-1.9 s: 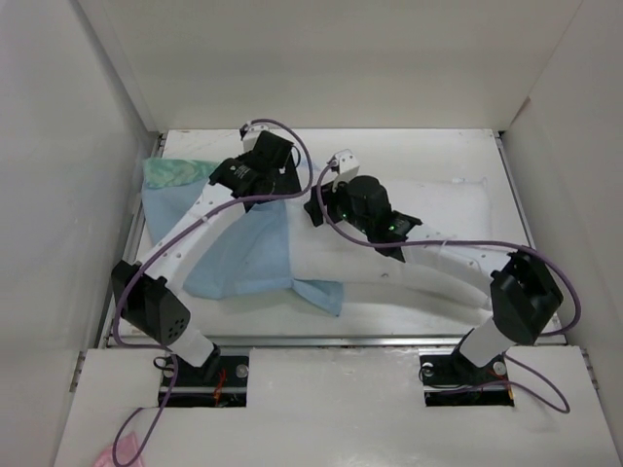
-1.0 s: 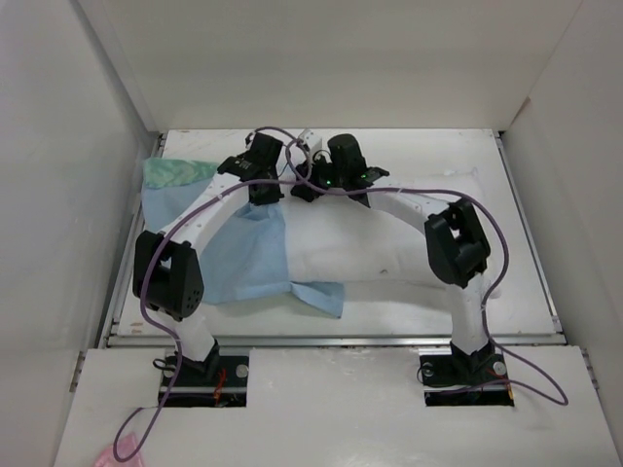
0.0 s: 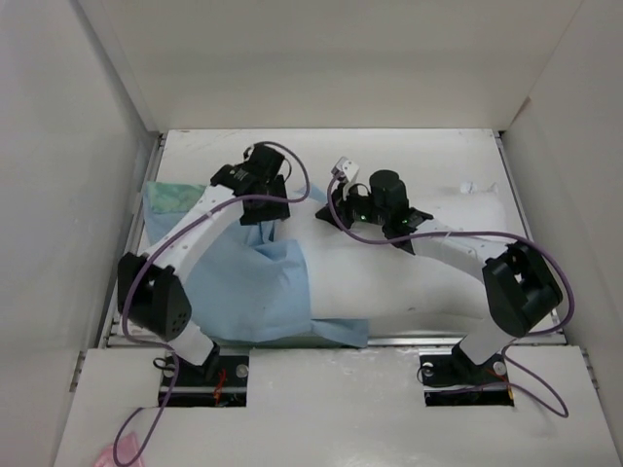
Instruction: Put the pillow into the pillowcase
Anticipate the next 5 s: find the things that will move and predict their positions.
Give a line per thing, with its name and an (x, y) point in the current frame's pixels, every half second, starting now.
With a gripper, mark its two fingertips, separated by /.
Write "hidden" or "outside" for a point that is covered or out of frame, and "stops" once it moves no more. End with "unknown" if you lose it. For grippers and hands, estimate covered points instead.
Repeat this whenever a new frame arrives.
white pillow: (382, 261) (382, 261) (397, 272) (381, 271) (370, 270) (368, 251) (377, 242) (381, 243) (376, 240) (362, 221) (360, 214)
light blue pillowcase: (238, 268) (238, 268) (230, 253) (223, 253) (222, 253) (248, 219) (264, 200) (267, 195) (267, 192) (273, 185) (272, 181)
robot's left gripper: (259, 221)/(282, 217) (275, 248)/(296, 244) (263, 211)/(265, 210) (271, 192)/(274, 192) (285, 168)/(287, 167) (304, 207)/(306, 206) (302, 213)/(340, 213) (240, 265)/(271, 249) (273, 251)/(276, 250) (332, 243)/(334, 243) (344, 260)/(349, 261)
robot's right gripper: (316, 213)/(316, 213) (318, 212)/(318, 212) (333, 217)/(333, 217) (302, 233)/(302, 233) (272, 250)/(272, 250) (313, 175)/(313, 175) (343, 140)/(362, 147) (315, 201)/(339, 177) (312, 216)/(312, 216) (323, 164)/(323, 164) (309, 158)/(328, 158)

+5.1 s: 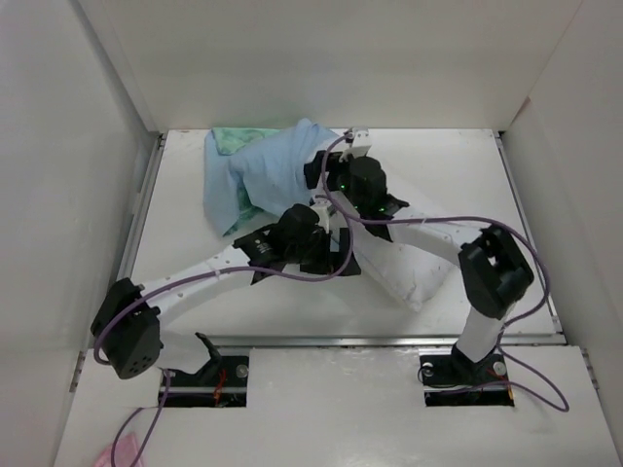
white pillow: (360, 214) (365, 224) (368, 226) (366, 224) (363, 230) (356, 235) (349, 235) (351, 236) (352, 238) (354, 237) (356, 234)
light blue pillowcase: (271, 181) (269, 196) (266, 197) (265, 197) (269, 191) (279, 184) (293, 177) (299, 178) (301, 179) (307, 178) (315, 173)
robot's left gripper: (331, 266)/(359, 269) (266, 187)/(305, 180) (284, 137)/(319, 144) (298, 140)/(308, 142) (304, 136)/(307, 137) (337, 129)/(340, 130) (364, 209)/(366, 210) (352, 211)/(385, 224) (258, 224)/(293, 213) (264, 274)/(293, 263) (290, 244)/(292, 244)
robot's right gripper: (305, 164)/(333, 161) (348, 164)/(375, 149) (342, 178)/(363, 160) (343, 164)/(364, 146) (343, 172)/(343, 172) (328, 171)/(328, 171) (349, 169)/(349, 169) (360, 166)/(378, 167) (383, 170)/(415, 166) (312, 250)/(335, 227) (332, 214)/(332, 214)

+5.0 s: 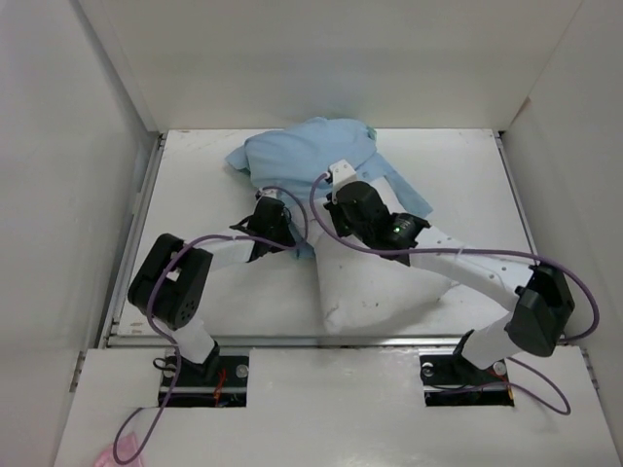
white pillow: (356, 233) (356, 208) (337, 200) (324, 206) (321, 209) (304, 207) (303, 210) (308, 201) (315, 195) (321, 199) (319, 199)
light blue pillowcase: (315, 173) (308, 171) (290, 169) (284, 165) (284, 170) (295, 165) (316, 161) (318, 157) (344, 166) (375, 181) (368, 183)
robot's left gripper: (292, 242)/(294, 242) (321, 255)/(323, 255) (307, 280)/(308, 279) (270, 272)/(304, 262) (295, 196)/(334, 191) (281, 197)/(317, 194) (293, 191)/(329, 195) (318, 193)/(321, 193) (314, 168)/(317, 168) (319, 176)/(324, 175) (239, 172)/(277, 159)
robot's right gripper: (334, 213)/(334, 213) (343, 160)/(343, 160) (340, 145)/(340, 145) (309, 170)/(335, 157) (364, 157)/(393, 155) (320, 215)/(337, 206) (366, 187)/(387, 184) (366, 203)/(366, 203) (366, 214)/(366, 214) (355, 252)/(358, 250) (354, 218)/(382, 206)

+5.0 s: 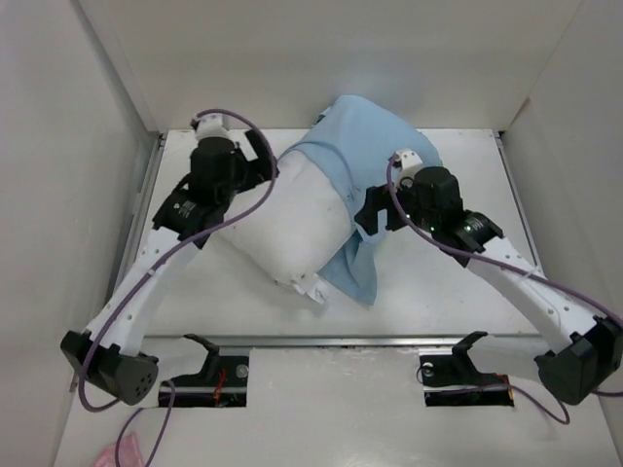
white pillow: (319, 199) (323, 202) (351, 208) (372, 213) (378, 214) (374, 206) (318, 185) (291, 196) (282, 218) (278, 229) (272, 230)
light blue pillowcase: (368, 183) (370, 181) (371, 176) (374, 176) (374, 177) (374, 171) (257, 188) (232, 204) (221, 223) (216, 235) (212, 235)
robot's left gripper: (239, 172)/(276, 159) (266, 207)/(268, 207) (292, 238)/(325, 234) (256, 238)/(289, 228) (297, 217)/(327, 220) (326, 223)/(328, 223) (320, 231)/(322, 231) (305, 246)/(307, 246) (257, 230)/(294, 221) (250, 191)/(289, 184) (242, 196)/(255, 194)
robot's right gripper: (354, 217)/(382, 206) (314, 210)/(346, 205) (329, 210)/(364, 207) (353, 214)/(353, 214) (369, 202)/(370, 202) (362, 196)/(363, 195) (331, 145)/(331, 145) (299, 147)/(300, 147) (294, 179)/(324, 166) (334, 181)/(360, 175) (319, 212)/(337, 190)

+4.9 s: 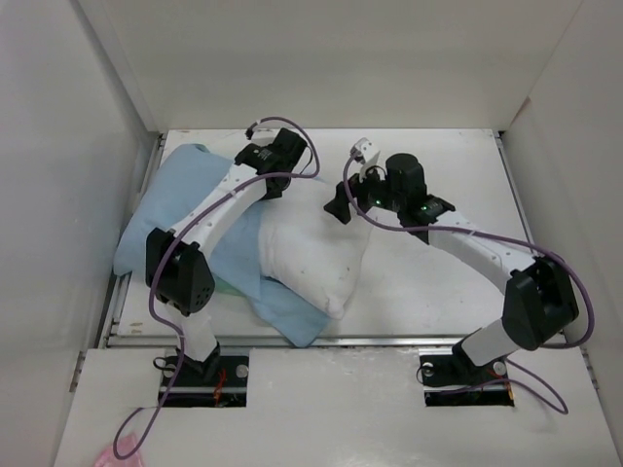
white pillow: (273, 230) (268, 230) (309, 226) (318, 216) (333, 224) (339, 243) (344, 249) (328, 239) (296, 217) (289, 214) (287, 213)
light blue pillowcase: (212, 235) (209, 235) (255, 212) (294, 185) (313, 183) (325, 194) (333, 200) (317, 196) (282, 185) (272, 183) (263, 177)
robot's left gripper: (244, 196)/(259, 194) (250, 186)/(252, 186) (336, 164)/(339, 165) (365, 193)/(367, 194) (314, 182)/(355, 188) (329, 219)/(363, 226) (280, 173)/(316, 170) (307, 170)/(310, 170) (239, 154)/(241, 153) (203, 161)/(236, 144) (219, 260)/(248, 241)
robot's right gripper: (324, 207)/(344, 187) (277, 218)/(281, 205) (314, 185)/(314, 185) (338, 171)/(338, 171) (331, 190)/(360, 184) (352, 254)/(379, 241) (359, 276)/(384, 264) (368, 283)/(390, 264) (367, 280)/(393, 266) (316, 229)/(339, 206) (297, 217)/(312, 204)

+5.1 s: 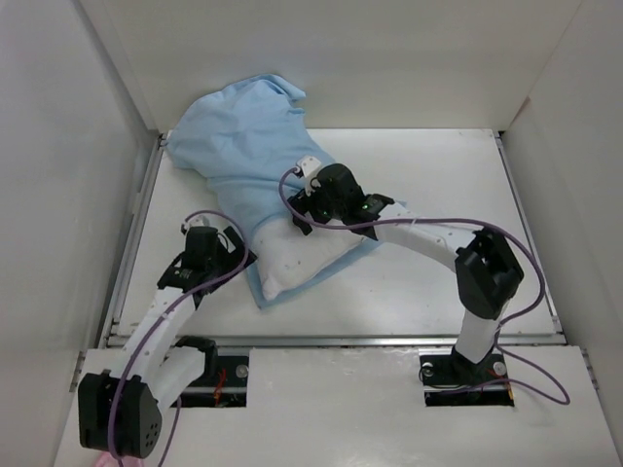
white pillow: (286, 212) (287, 206) (288, 196) (286, 177) (277, 164) (265, 192) (265, 195) (265, 195) (259, 183) (259, 168) (261, 169)
light blue pillowcase: (261, 175) (264, 175) (269, 174) (273, 173) (253, 187) (243, 187) (243, 191) (241, 191) (238, 183) (245, 181) (244, 181)
robot's left gripper: (226, 275)/(254, 255) (238, 275)/(264, 256) (250, 257)/(274, 242) (276, 244)/(278, 243) (274, 251)/(276, 251) (254, 221)/(289, 218) (324, 178)/(360, 195) (297, 205)/(327, 224) (301, 186)/(304, 188) (287, 139)/(292, 140) (295, 145)/(299, 146)
robot's right gripper: (295, 219)/(317, 200) (284, 246)/(306, 223) (294, 221)/(294, 221) (302, 186)/(302, 186) (287, 152)/(287, 152) (309, 173)/(337, 168) (401, 181)/(430, 188) (394, 210)/(422, 216) (397, 212)/(425, 215) (339, 203)/(359, 203) (309, 197)/(324, 199)

